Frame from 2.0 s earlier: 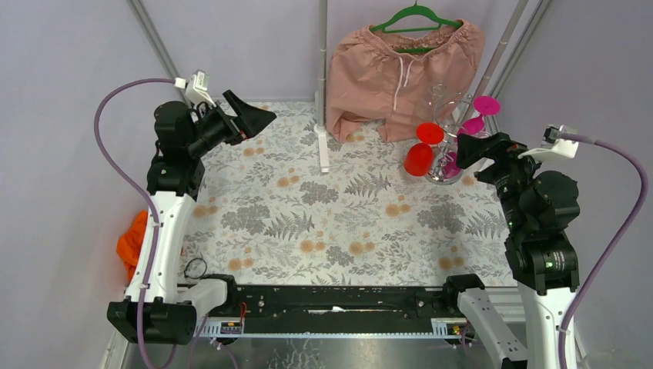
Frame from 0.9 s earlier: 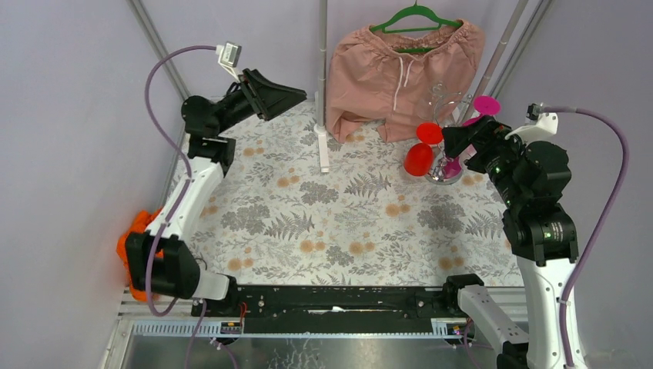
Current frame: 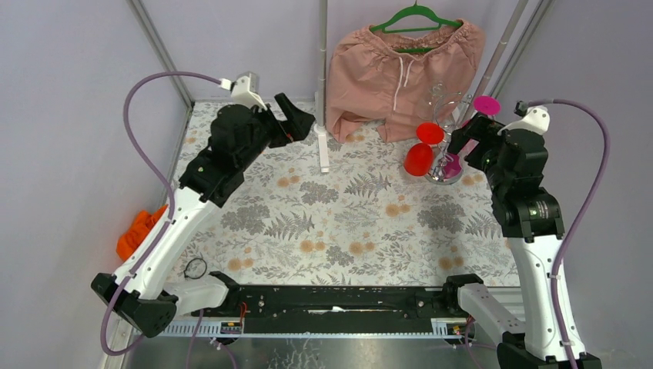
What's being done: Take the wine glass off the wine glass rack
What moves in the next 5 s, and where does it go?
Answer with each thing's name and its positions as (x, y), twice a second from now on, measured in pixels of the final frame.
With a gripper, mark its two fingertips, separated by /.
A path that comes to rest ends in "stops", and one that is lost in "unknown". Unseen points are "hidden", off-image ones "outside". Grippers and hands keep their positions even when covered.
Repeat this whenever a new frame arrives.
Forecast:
pink wine glass: (474, 123) (474, 123) (474, 123) (474, 123) (474, 123) (474, 123) (474, 123) (474, 123) (471, 125) (453, 126) (422, 128)
chrome wire glass rack: (448, 147) (448, 147) (448, 147) (448, 147) (448, 147) (448, 147) (448, 147) (448, 147) (447, 149) (441, 151) (422, 162)
red wine glass: (422, 152) (422, 152) (422, 152) (422, 152) (422, 152) (422, 152) (422, 152) (422, 152) (422, 156) (426, 167) (434, 182)
clear wine glass: (430, 105) (430, 105) (430, 105) (430, 105) (430, 105) (430, 105) (430, 105) (429, 105) (426, 106) (411, 116) (391, 146)
robot's left gripper: (288, 123)/(316, 117) (306, 140)/(335, 137) (303, 137)/(332, 135) (302, 136)/(332, 135) (305, 136)/(334, 135) stops
robot's right gripper: (455, 132)/(487, 147) (450, 124)/(482, 138) (448, 106)/(480, 117) (447, 99)/(475, 109) (457, 98)/(475, 105) (462, 97)/(473, 102) (467, 99)/(471, 101) (465, 98)/(470, 100) (462, 102)/(466, 104) (450, 104)/(454, 106) (429, 115)/(434, 116)

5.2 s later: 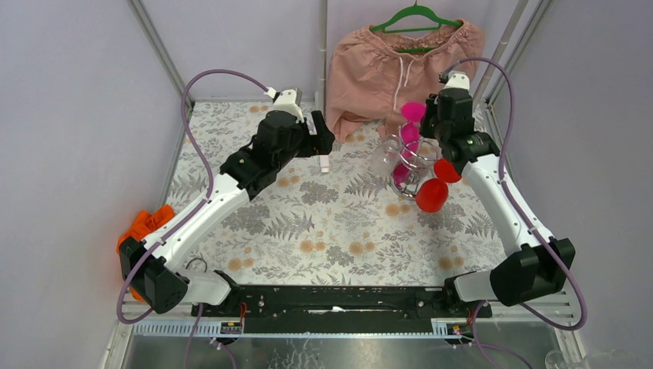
pink wine glass: (410, 128) (381, 143) (358, 148) (338, 150) (326, 151) stops
chrome wire glass rack: (414, 166) (403, 173) (383, 174) (364, 175) (353, 173) stops
red wine glass: (437, 188) (435, 188) (415, 188) (396, 187) (385, 187) stops
clear wine glass: (384, 158) (377, 180) (358, 186) (339, 189) (328, 190) stops
robot's left gripper: (308, 138)/(336, 137) (305, 139)/(334, 137) (299, 137)/(328, 135) (289, 135)/(320, 131) (284, 136)/(315, 133) (283, 137)/(315, 133) (283, 137)/(314, 134) (283, 137)/(314, 133) (286, 138)/(315, 133) (275, 131)/(296, 120) (301, 133)/(314, 123)
robot's right gripper: (422, 120)/(426, 121) (403, 129)/(407, 129) (378, 135)/(383, 134) (353, 135)/(357, 135) (340, 136)/(344, 135) (339, 136)/(343, 135) (341, 137)/(345, 136) (341, 136)/(356, 134) (361, 144)/(382, 141) (400, 142)/(425, 144) (412, 150)/(437, 153)

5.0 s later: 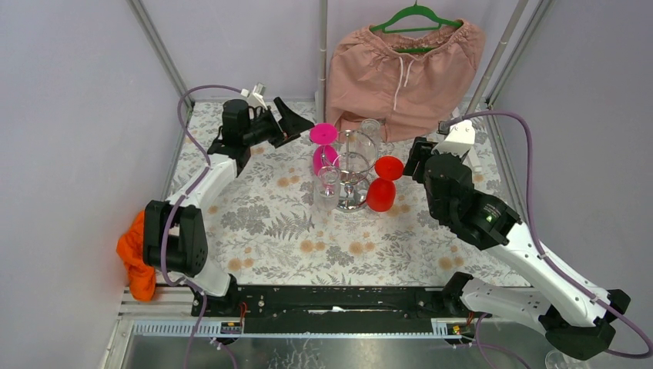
pink wine glass: (324, 152) (324, 152) (324, 152) (324, 152) (324, 152) (324, 152) (323, 152) (320, 149) (316, 143) (315, 141) (311, 135)
robot's left gripper: (301, 133)/(314, 123) (310, 129)/(317, 123) (318, 132)/(322, 127) (320, 133)/(323, 130) (322, 129)/(324, 127) (320, 129)/(322, 128) (314, 129)/(316, 128) (315, 128)/(315, 127) (313, 123)/(313, 123) (307, 118)/(307, 118) (297, 111)/(297, 111)

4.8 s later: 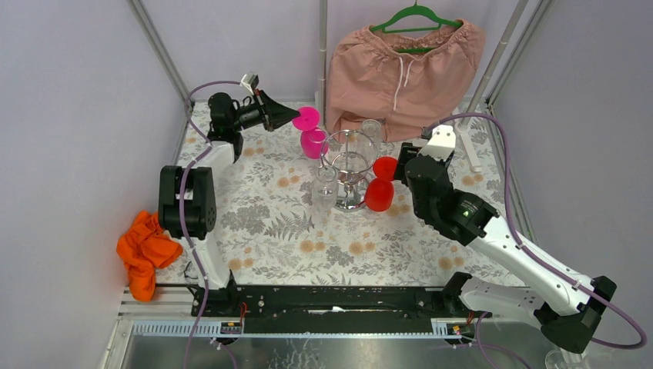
pink wine glass: (311, 136) (309, 133) (295, 113) (304, 129) (313, 140) (322, 150) (331, 159) stops
robot's left gripper: (299, 112)/(299, 112) (293, 107)/(293, 107) (282, 91)/(282, 91) (283, 114)/(283, 114) (289, 140)/(289, 140) (284, 150)/(284, 150) (269, 156)/(269, 156) (272, 156)/(272, 156) (272, 160)/(272, 160) (267, 164)/(267, 164) (276, 156)/(276, 156)
robot's right gripper: (403, 156)/(427, 159) (403, 156)/(427, 159) (407, 160)/(431, 164) (404, 164)/(427, 167) (394, 173)/(414, 171) (380, 183)/(395, 172) (376, 206)/(384, 185) (368, 216)/(371, 189) (365, 211)/(367, 181) (352, 193)/(359, 163) (354, 198)/(358, 165)

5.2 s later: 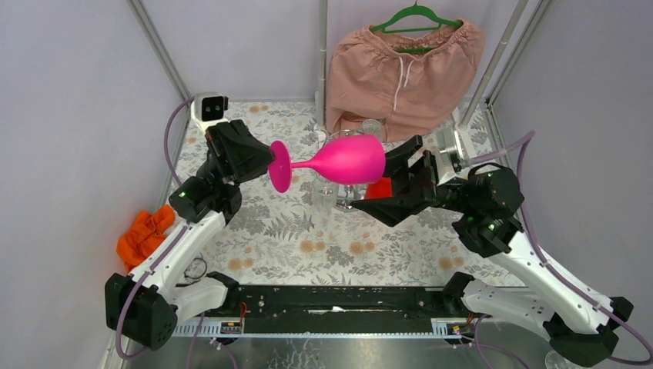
pink wine glass: (335, 161) (337, 156) (350, 156) (347, 157) (355, 146) (353, 142) (345, 142) (304, 154) (304, 192) (308, 233) (323, 249)
robot's left gripper: (275, 154)/(275, 154) (277, 146)/(277, 146) (289, 139)/(289, 139) (312, 141)/(285, 147) (309, 112)/(311, 114) (274, 141)/(295, 129) (239, 144)/(264, 129) (224, 149)/(250, 133) (206, 139)/(233, 121) (216, 149)/(242, 134) (225, 152)/(251, 138)
robot's right gripper: (349, 202)/(349, 168) (336, 193)/(332, 167) (348, 178)/(348, 178) (344, 179)/(344, 178) (354, 160)/(354, 159) (354, 172)/(354, 171) (344, 155)/(344, 154) (303, 167)/(303, 167) (285, 213)/(286, 212) (301, 251)/(301, 250) (328, 266)/(329, 265)

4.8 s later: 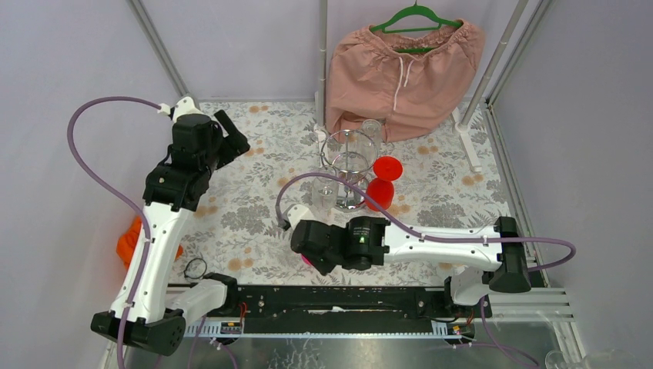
pink wine glass: (312, 251) (334, 248) (350, 244) (355, 241) (359, 241) (373, 232) (379, 238) stops
robot's left gripper: (220, 152)/(246, 137) (230, 152)/(255, 138) (237, 151)/(262, 138) (240, 152)/(265, 140) (241, 152)/(266, 141) (242, 152)/(266, 141) (242, 152)/(266, 141) (242, 152)/(266, 141) (242, 152)/(266, 141) (244, 153)/(268, 141) (275, 155)/(293, 145)
robot's right gripper: (316, 260)/(317, 260) (333, 264)/(334, 263) (350, 247)/(350, 247) (348, 250)/(349, 250) (351, 249)/(352, 249) (366, 242)/(367, 242) (370, 248)/(371, 248) (369, 253)/(372, 249) (366, 255)/(376, 246) (362, 238)/(374, 228) (376, 209)/(390, 200)

